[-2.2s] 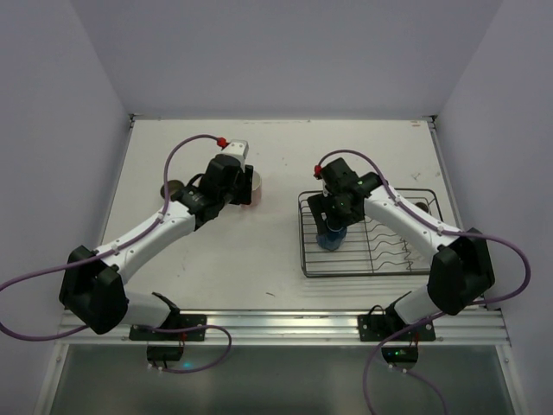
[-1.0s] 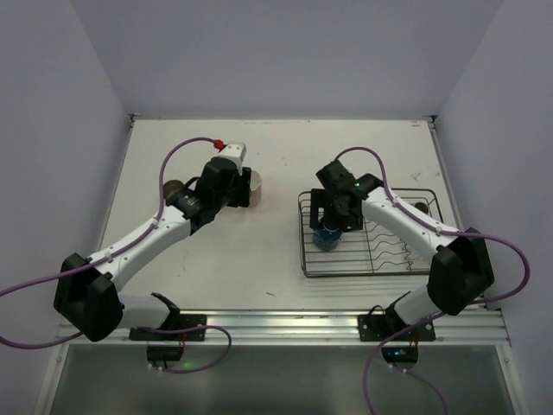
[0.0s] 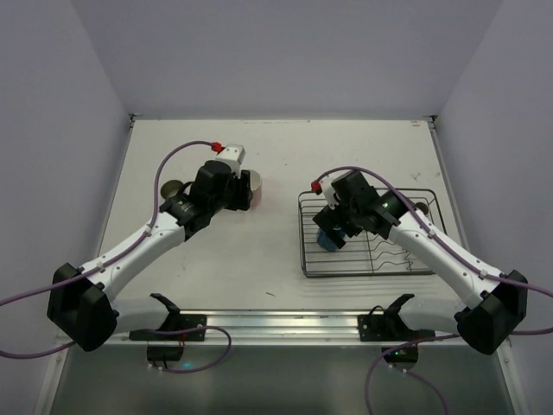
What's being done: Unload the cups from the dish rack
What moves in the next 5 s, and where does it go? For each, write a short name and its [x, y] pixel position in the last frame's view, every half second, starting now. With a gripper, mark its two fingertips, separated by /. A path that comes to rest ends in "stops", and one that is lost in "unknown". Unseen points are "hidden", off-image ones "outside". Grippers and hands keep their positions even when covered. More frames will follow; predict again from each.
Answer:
blue mug: [332, 234] [332, 234] [332, 234] [332, 234] [332, 234] [331, 234] [329, 234] [328, 233] [330, 242] [322, 230] [321, 213]
robot's right gripper: [335, 237]/[357, 214] [329, 241]/[344, 214] [323, 239]/[337, 212] [330, 243]/[343, 216] [328, 244]/[341, 218] [327, 244]/[339, 220] [325, 241]/[335, 220] [320, 237]/[333, 217] [325, 249]/[341, 231] [316, 232]/[336, 219] [323, 217]/[343, 207]

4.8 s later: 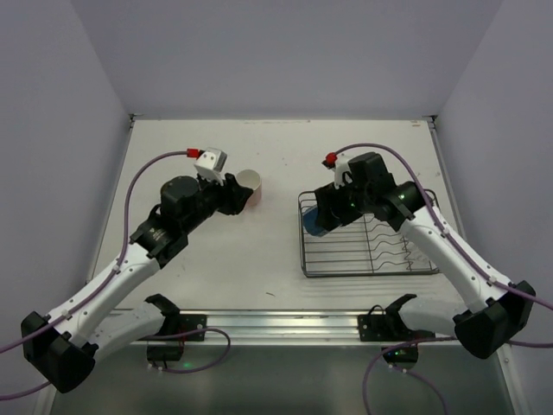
blue mug: [320, 219] [323, 207] [324, 195] [325, 183] [325, 188] [319, 198] [315, 196] [311, 193] [310, 189] [307, 190] [297, 186]
robot's left gripper: [240, 186]/[252, 189] [245, 186]/[256, 191] [253, 199]/[262, 211] [270, 210]/[274, 229] [284, 212]/[287, 232] [294, 201]/[296, 222] [296, 199]/[298, 221] [298, 196]/[301, 217] [305, 197]/[307, 210] [300, 199]/[301, 204] [296, 197]/[297, 202]
robot's right gripper: [318, 222]/[339, 210] [324, 210]/[343, 202] [329, 185]/[339, 181] [331, 185]/[330, 182] [333, 192]/[329, 187] [328, 202]/[321, 196] [324, 198]/[317, 193] [321, 196]/[312, 191] [320, 195]/[311, 190] [317, 192]/[308, 190] [321, 196]/[309, 190]

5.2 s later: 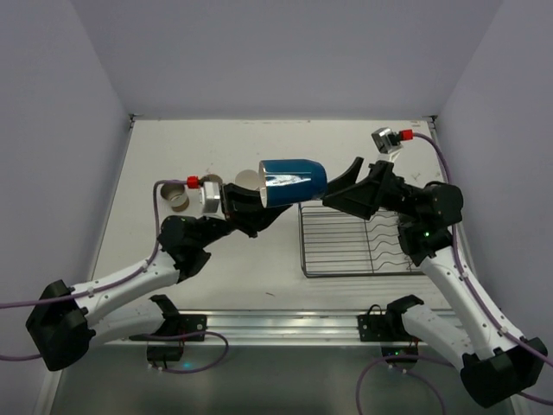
blue mug: [293, 182] [260, 168] [229, 214] stops
robot's left gripper: [289, 195]/[290, 200] [254, 187]/[258, 189] [223, 231]/[227, 231] [223, 233]/[227, 234] [222, 232]/[226, 232] [209, 233]/[237, 232] [206, 224]/[235, 221] [215, 231]/[242, 230] [220, 228]/[246, 228] stops
robot's right gripper: [325, 200]/[313, 193] [339, 196]/[360, 194] [358, 200]/[387, 204] [365, 204]/[397, 209] [367, 209]/[400, 215] [388, 210]/[422, 222] [397, 202]/[429, 216] [407, 197]/[438, 206] [407, 202]/[434, 207] [405, 210]/[428, 214] [406, 212]/[424, 215]

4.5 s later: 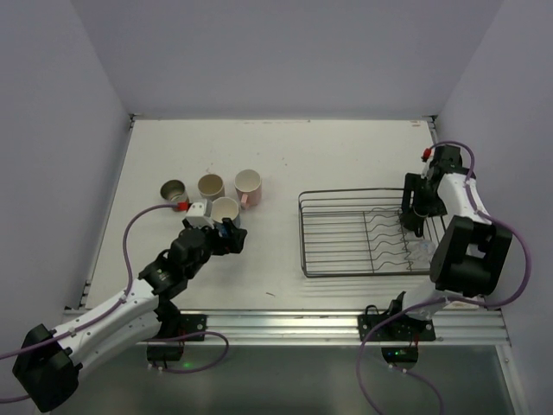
black mug with brown inside: [414, 217] [414, 217] [425, 206] [416, 193] [344, 182] [314, 196] [302, 205] [286, 212] [274, 211] [268, 209] [266, 208]
robot's left gripper: [219, 230]/[245, 230] [219, 230]/[246, 231] [220, 229]/[246, 231] [223, 227]/[249, 229] [257, 215]/[271, 230] [273, 225]/[274, 250] [280, 226]/[278, 252] [280, 225]/[280, 246] [281, 223]/[282, 240] [271, 216]/[273, 227] [270, 221]/[270, 224]
robot's right gripper: [404, 211]/[427, 215] [406, 212]/[424, 215] [415, 202]/[435, 207] [418, 181]/[438, 189] [338, 179]/[352, 180] [310, 194]/[313, 193] [298, 208]/[297, 204] [281, 214]/[281, 210] [270, 212]/[271, 208] [264, 210]/[265, 206] [264, 211]/[264, 206]

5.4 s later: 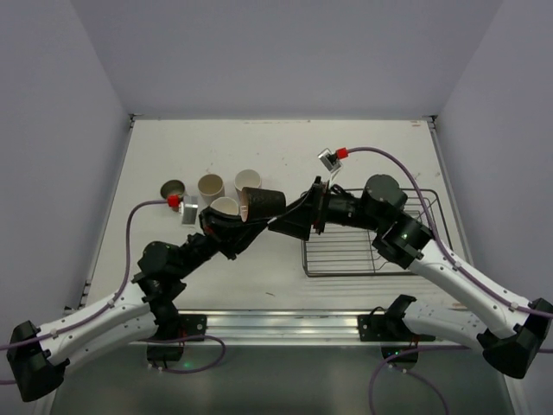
black mug with brown inside: [263, 205] [262, 215] [257, 223] stops
robot's left gripper: [265, 218]/[266, 220] [260, 229]/[263, 230] [253, 238]/[256, 238] [254, 241]/[257, 242] [256, 237]/[261, 238] [246, 236]/[264, 240] [244, 231]/[264, 235] [243, 230]/[263, 234] [246, 233]/[265, 237] stops
robot's right gripper: [269, 225]/[276, 215] [325, 215]/[356, 215] [345, 230]/[377, 230] [355, 235]/[388, 238] [364, 240]/[397, 244] [370, 234]/[402, 244] [350, 214]/[382, 225] [379, 210]/[403, 233] [408, 232]/[425, 258] [420, 233]/[435, 260] [416, 237]/[430, 263]

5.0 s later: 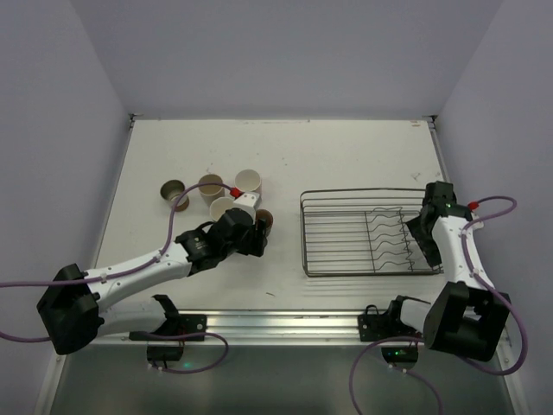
clear glass: [423, 252] [423, 252] [423, 252] [423, 241] [416, 203] [359, 191] [336, 204] [332, 207] [315, 207] [303, 208] [297, 206]
robot's left gripper: [247, 236]/[266, 241] [248, 237]/[266, 242] [248, 237]/[267, 242] [249, 235]/[268, 241] [248, 230]/[268, 235] [276, 212]/[292, 223] [300, 217]/[307, 236] [296, 215]/[301, 237] [309, 217]/[314, 239] [308, 208]/[315, 226] [307, 211]/[308, 213]
robot's right gripper: [416, 237]/[430, 262] [418, 239]/[430, 262] [419, 242]/[427, 256] [425, 232]/[433, 248] [419, 197]/[430, 211] [359, 189]/[370, 194] [337, 205]/[338, 206] [338, 206]/[335, 209] [321, 205]/[318, 209] [308, 207]/[305, 212] [302, 207]/[300, 211]

